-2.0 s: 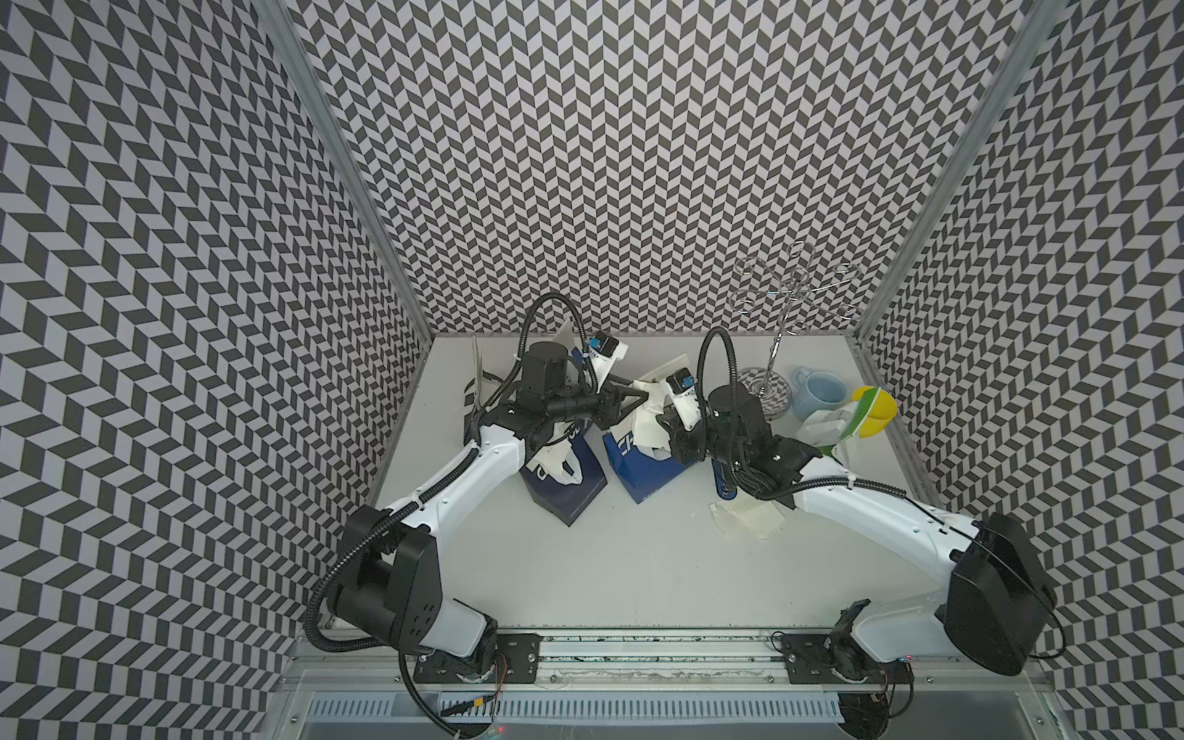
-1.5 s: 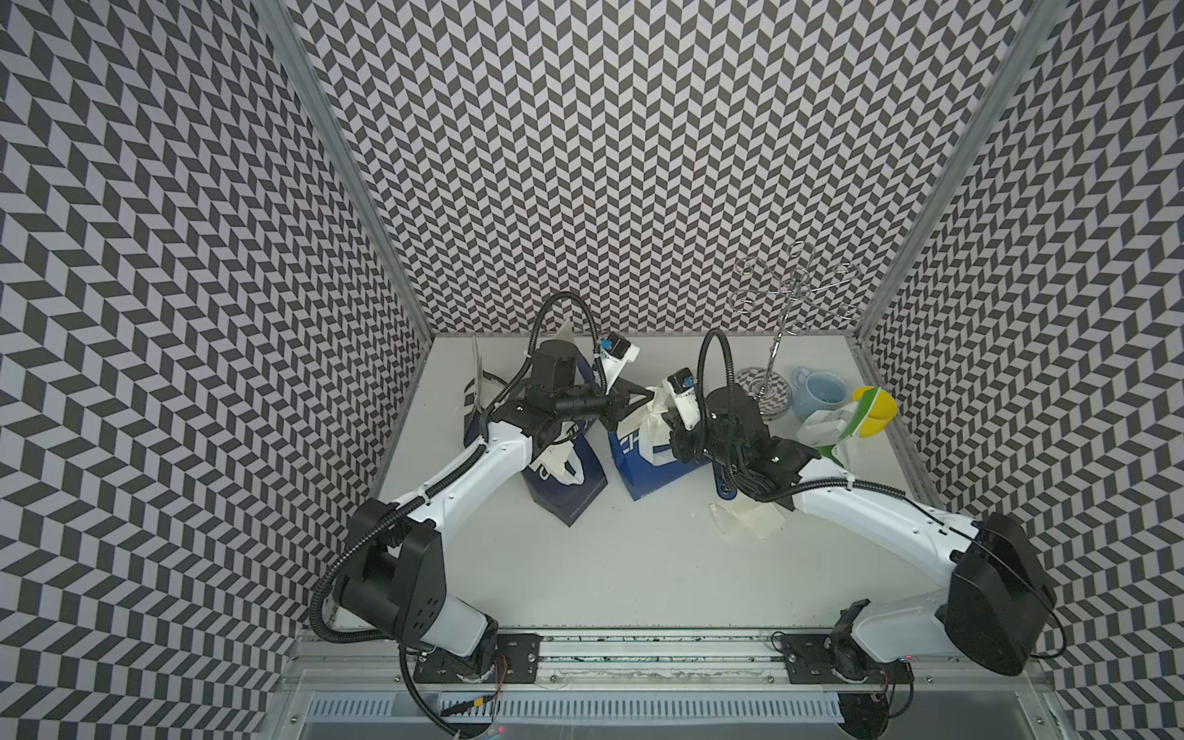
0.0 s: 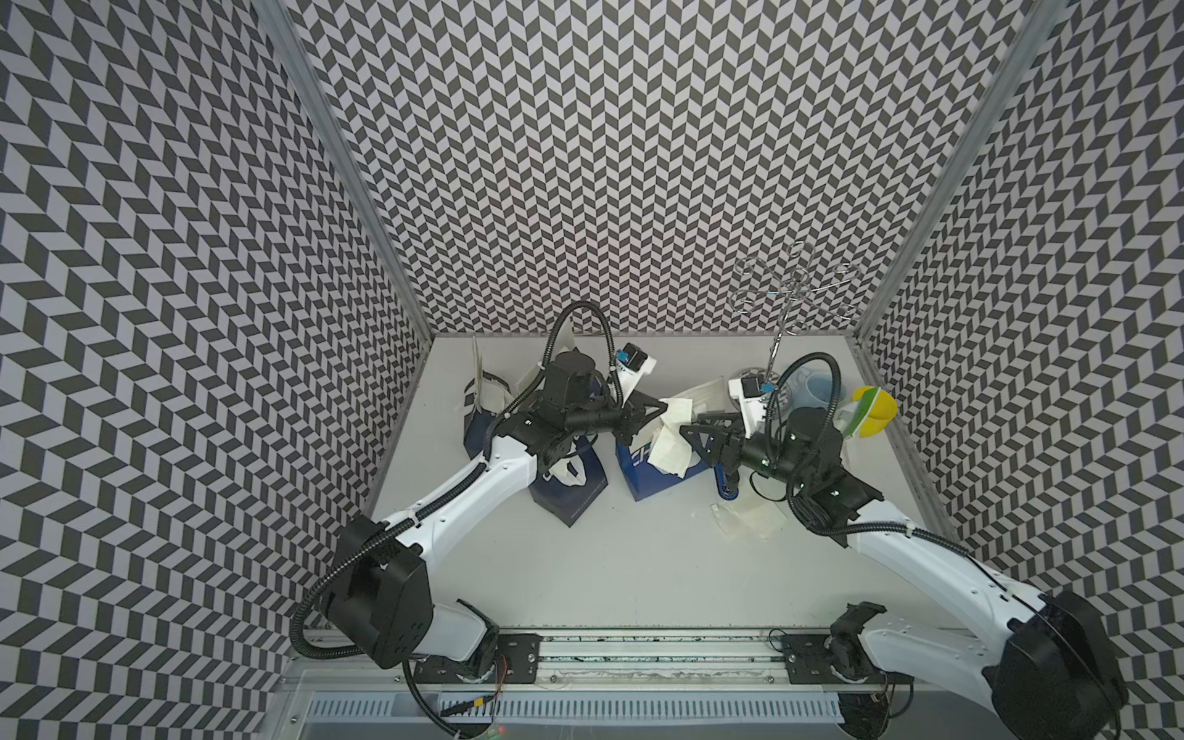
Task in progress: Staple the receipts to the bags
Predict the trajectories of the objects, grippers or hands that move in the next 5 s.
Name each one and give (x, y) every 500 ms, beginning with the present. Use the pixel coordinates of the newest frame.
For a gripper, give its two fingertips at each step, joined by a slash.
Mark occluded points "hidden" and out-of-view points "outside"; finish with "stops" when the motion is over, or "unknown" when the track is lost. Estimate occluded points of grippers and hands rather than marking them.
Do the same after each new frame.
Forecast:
white paper receipt: (673, 435) (678, 424) (683, 396) (672, 457) (670, 422) (668, 422) (667, 422) (667, 421) stops
robot's left gripper: (666, 407)/(667, 408) (667, 409)/(668, 410) (661, 400)/(675, 417) (657, 399)/(670, 420) (661, 405)/(671, 425) (632, 370)/(650, 385) (641, 379)/(656, 394) (654, 387)/(658, 390) (654, 389)/(665, 403) stops
robot's right gripper: (681, 428)/(697, 418) (676, 431)/(677, 430) (687, 406)/(688, 405) (667, 444)/(668, 443) (669, 408)/(669, 408) stops

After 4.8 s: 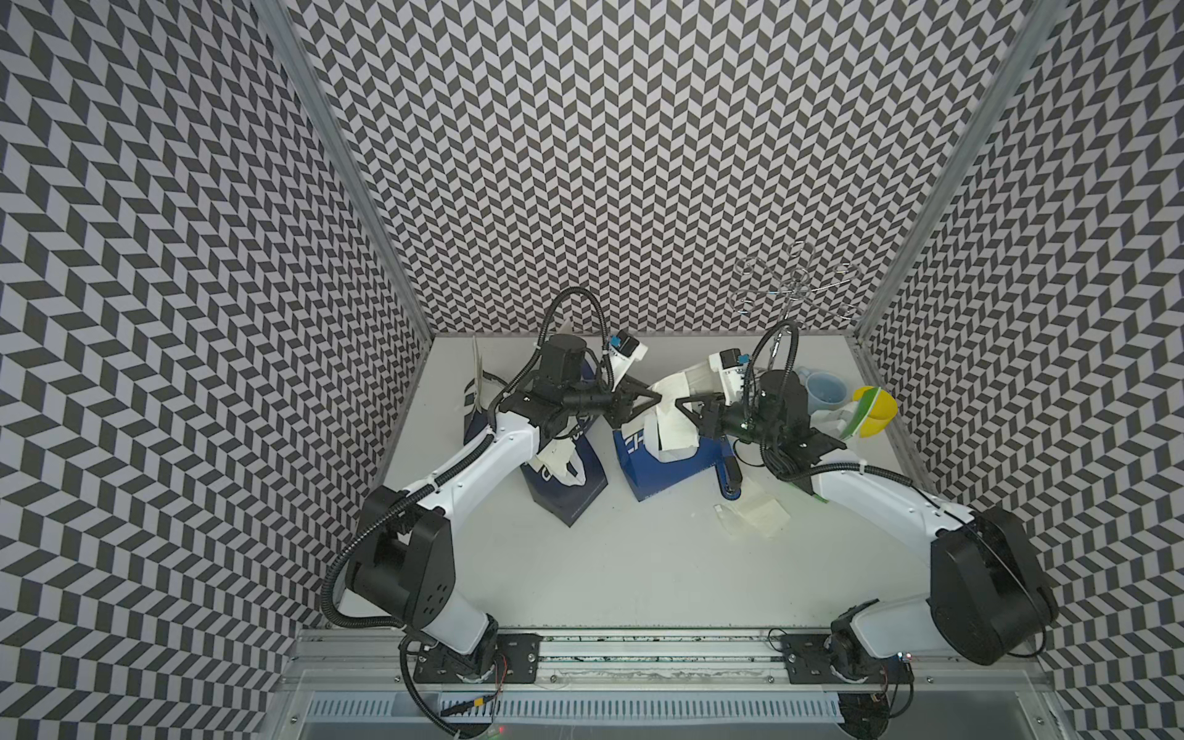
blue and white tote bag: (668, 435) (670, 434) (672, 432) (673, 431) (668, 432) (664, 434) (666, 435) (677, 442) (683, 447) stops
blue stapler: (727, 470) (728, 470) (730, 470) (732, 470) (733, 470) (731, 467) (736, 438) (721, 355) (690, 344) (689, 350) (691, 365)
white paper receipt: (675, 414) (673, 418) (672, 418) (673, 416) (668, 417) (665, 419) (668, 420) (686, 426) (694, 433) stops
robot's left gripper: (654, 392)/(661, 399) (662, 395)/(663, 396) (662, 395)/(663, 396) (662, 391)/(663, 391) (649, 391)/(650, 391) (649, 395)/(650, 396) (652, 397)/(653, 397) (667, 402)/(668, 403) (678, 403)/(679, 404) stops
robot's right gripper: (676, 402)/(677, 401) (674, 403)/(675, 403) (675, 409)/(676, 409) (727, 404)/(752, 409) (726, 465)/(749, 468) (721, 461)/(735, 462) (733, 432)/(745, 434) (732, 346)/(741, 348) (677, 341)/(686, 342) (685, 349)/(695, 351) (683, 360)/(694, 361)

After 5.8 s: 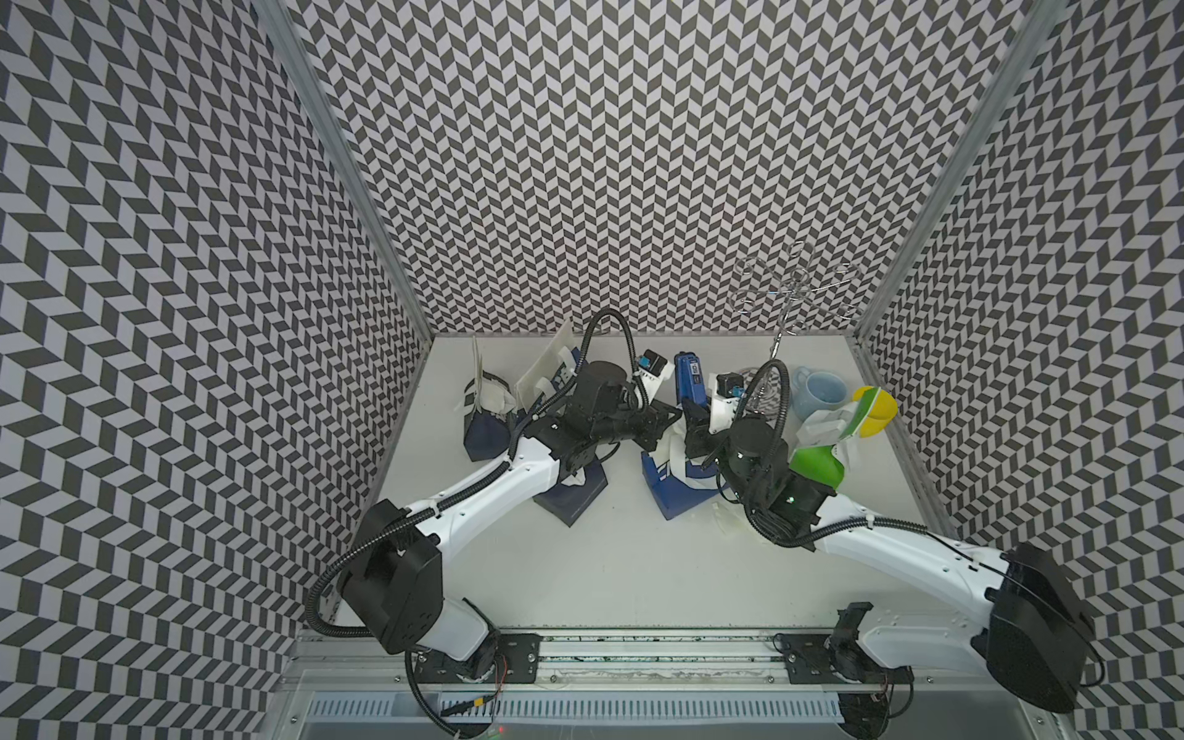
blue and white tote bag: (688, 457) (686, 459) (689, 497) (684, 505) (683, 504) (684, 492) (684, 473) (683, 467) (678, 445) (663, 404) (649, 364)
blue stapler: (692, 392) (681, 407) (693, 470) (693, 480) (693, 479) (688, 454) (694, 425) (705, 421) (727, 408) (756, 402) (784, 396)
white paper receipt: (690, 444) (686, 438) (682, 477) (677, 485) (675, 483) (675, 467) (679, 448) (683, 448) (680, 420) (667, 374) (654, 329)
robot's left gripper: (677, 410)/(678, 411) (667, 418)/(668, 419) (672, 458)/(672, 460) (672, 465)/(672, 467) (672, 468)/(672, 469) (674, 448)/(674, 450) (673, 424)/(674, 426) (683, 432)/(683, 433) (668, 414)/(669, 415) (646, 343)/(647, 344) (640, 321)/(666, 335)
robot's right gripper: (684, 399)/(697, 397) (699, 401)/(728, 391) (708, 429)/(742, 396) (688, 494)/(708, 448) (677, 483)/(683, 468) (693, 447)/(724, 415) (704, 446)/(734, 424) (696, 425)/(705, 421) (764, 387)/(776, 386) (784, 397)/(797, 398) (781, 402)/(793, 403)

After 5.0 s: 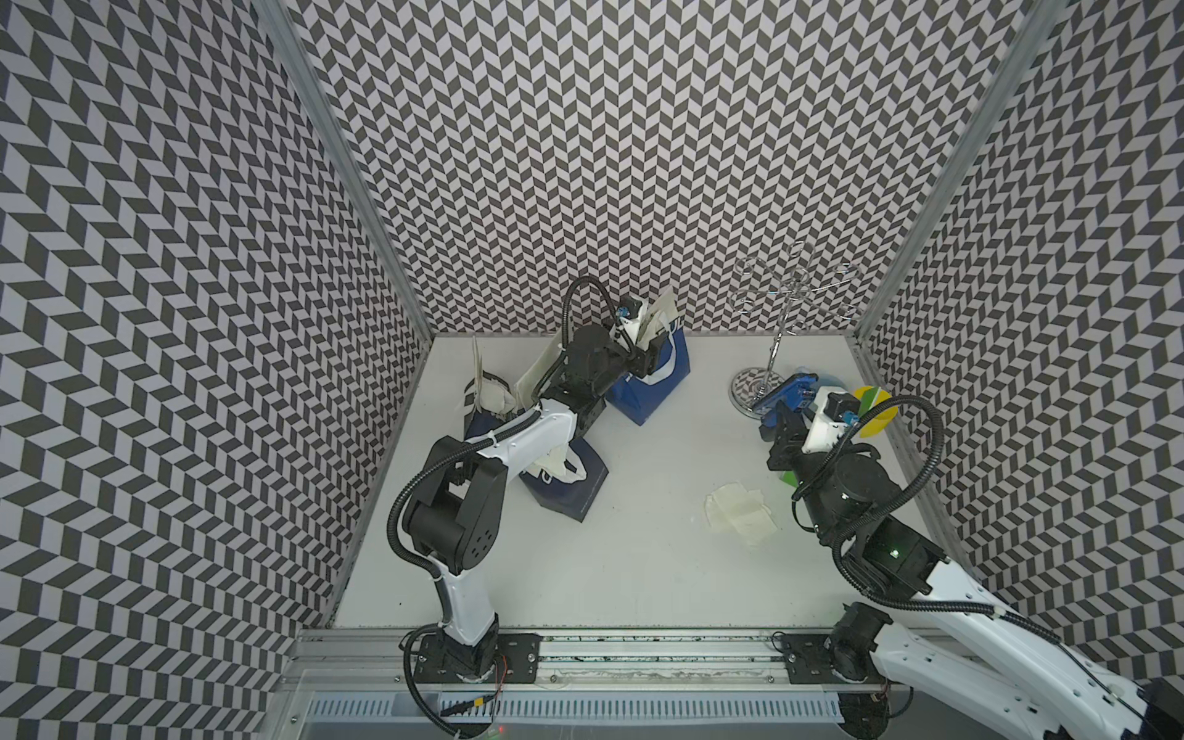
green and white bag: (827, 448) (827, 448) (828, 449) (828, 450) (827, 451) (829, 462) (819, 454) (752, 407) (667, 470) (651, 475) (657, 474)
blue stapler: (786, 396) (898, 384) (925, 365) (895, 363) (884, 374) (867, 383) (857, 391) (860, 414) (796, 489) (784, 503) (786, 507)
robot's left gripper: (640, 319)/(668, 333) (723, 322)/(759, 361) (789, 395)/(816, 439) (852, 438)/(875, 487) (832, 411)/(855, 439) (820, 398)/(838, 415) (816, 414)/(817, 415) (729, 352)/(729, 353) (664, 422)/(665, 423) (657, 431)/(658, 432) (658, 432)/(659, 432)
robot's right gripper: (782, 402)/(794, 403) (876, 375)/(891, 380) (931, 366)/(946, 374) (866, 368)/(881, 372) (868, 377)/(883, 381) (853, 388)/(868, 391) (853, 394)/(867, 397) (840, 406)/(854, 409) (798, 471)/(809, 474) (781, 480)/(802, 488) (739, 472)/(772, 475)

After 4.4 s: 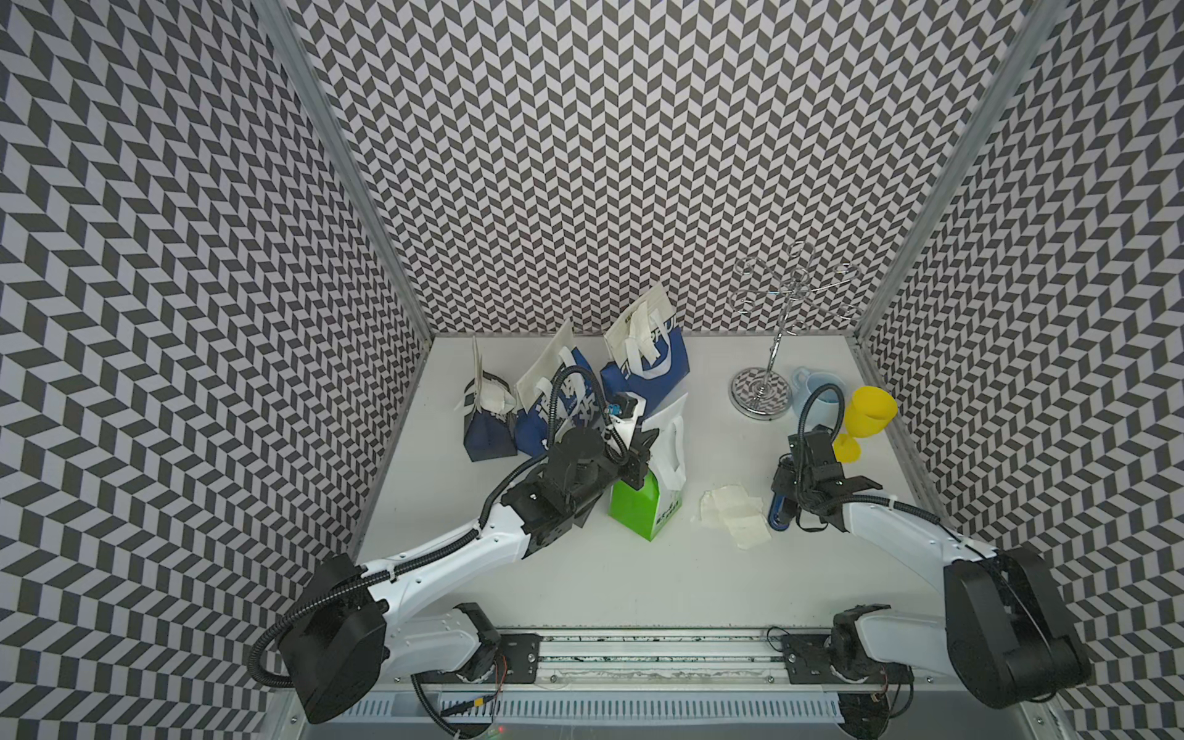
green and white bag: (651, 475) (656, 474) (661, 472) (666, 473) (672, 475) stops
white paper receipt: (742, 516) (740, 516) (738, 516) (738, 509) (741, 498) (721, 472) (700, 464) (685, 463) stops
robot's left gripper: (656, 430)/(657, 431) (658, 432)/(659, 432) (659, 431)/(659, 432) (660, 428)/(661, 428) (666, 431)/(667, 432) (658, 425)/(664, 429) (662, 428)/(675, 436) (666, 425)/(681, 436) (672, 429)/(677, 432) stops
robot's right gripper: (784, 476)/(798, 481) (757, 456)/(788, 461) (723, 514)/(758, 512) (733, 508)/(744, 508) (737, 485)/(738, 485) (715, 427)/(715, 427) (679, 443)/(680, 442) (668, 451)/(669, 450) (674, 447)/(675, 446) (669, 455)/(670, 454) (682, 457)/(707, 443)

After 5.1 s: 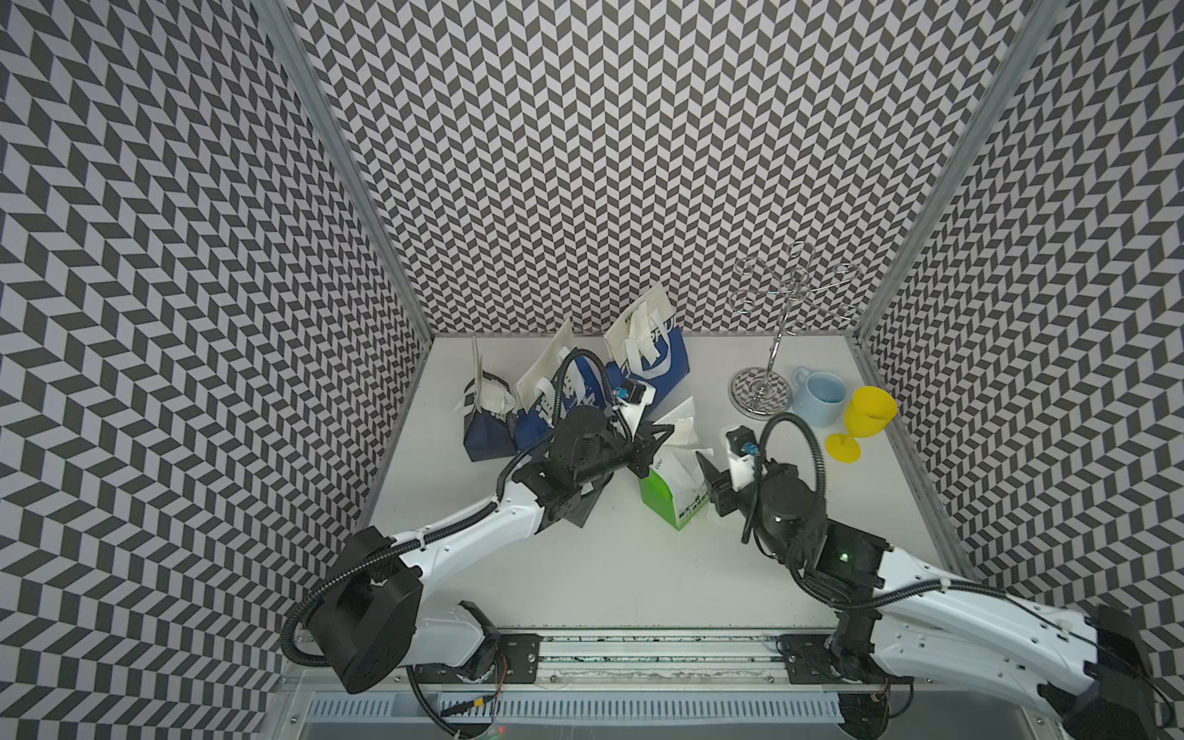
green and white bag: (677, 470) (681, 479) (683, 494) (682, 496) (683, 493) (688, 490) (689, 488) (690, 487) (694, 490) (698, 495) (701, 499)
blue stapler: (786, 507) (786, 507) (786, 507) (786, 507) (786, 507) (786, 507) (783, 505) (765, 470) (739, 414) (723, 386) (722, 392)
white paper receipt: (681, 464) (686, 472) (686, 484) (684, 487) (685, 481) (692, 476) (694, 478) (697, 477) (703, 479) stops
robot's left gripper: (672, 428)/(673, 429) (682, 434)/(683, 435) (686, 448)/(686, 449) (686, 452)/(687, 453) (682, 448)/(683, 449) (684, 439)/(685, 440) (691, 443)/(691, 444) (690, 441)/(691, 442) (702, 451)/(703, 452) stops
robot's right gripper: (698, 452)/(727, 438) (698, 442)/(718, 427) (696, 452)/(714, 439) (698, 452)/(708, 445) (699, 452)/(702, 449) (758, 428)/(793, 437) (778, 483)/(798, 491) (775, 476)/(786, 481) (752, 368)/(762, 368) (713, 385)/(724, 384) (715, 396)/(727, 395)

